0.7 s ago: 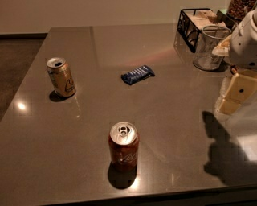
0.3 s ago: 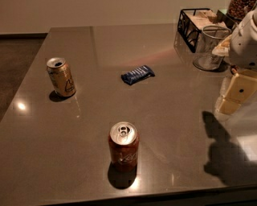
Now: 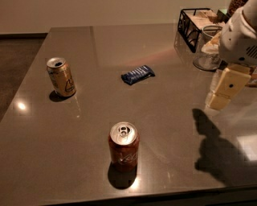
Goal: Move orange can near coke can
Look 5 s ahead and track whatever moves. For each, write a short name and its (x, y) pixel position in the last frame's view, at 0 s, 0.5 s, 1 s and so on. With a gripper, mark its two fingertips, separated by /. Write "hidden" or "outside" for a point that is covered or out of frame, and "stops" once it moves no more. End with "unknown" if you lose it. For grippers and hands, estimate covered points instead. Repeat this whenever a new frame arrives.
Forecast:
orange can: (61, 77) (61, 77) (61, 77) (61, 77) (61, 77) (61, 77) (61, 77) (63, 75) (65, 74) (70, 77) (81, 86)
robot gripper: (210, 112)/(203, 49) (178, 100)/(173, 42) (140, 92)/(139, 37) (103, 85)/(108, 35) (74, 82)/(84, 35) (53, 82)/(65, 37) (44, 85)/(57, 42) (52, 78)/(60, 56) (56, 76)/(63, 61) (61, 78)/(69, 63) (71, 86)/(80, 71)

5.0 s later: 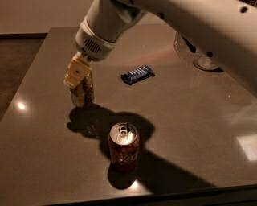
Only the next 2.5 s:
orange can: (81, 86) (92, 95) (103, 104) (112, 111) (118, 112) (118, 112)
robot gripper: (71, 86)/(80, 71) (82, 96)/(91, 80) (93, 106)/(102, 89) (101, 114)/(110, 96) (109, 114)/(118, 97) (100, 121)/(119, 82)

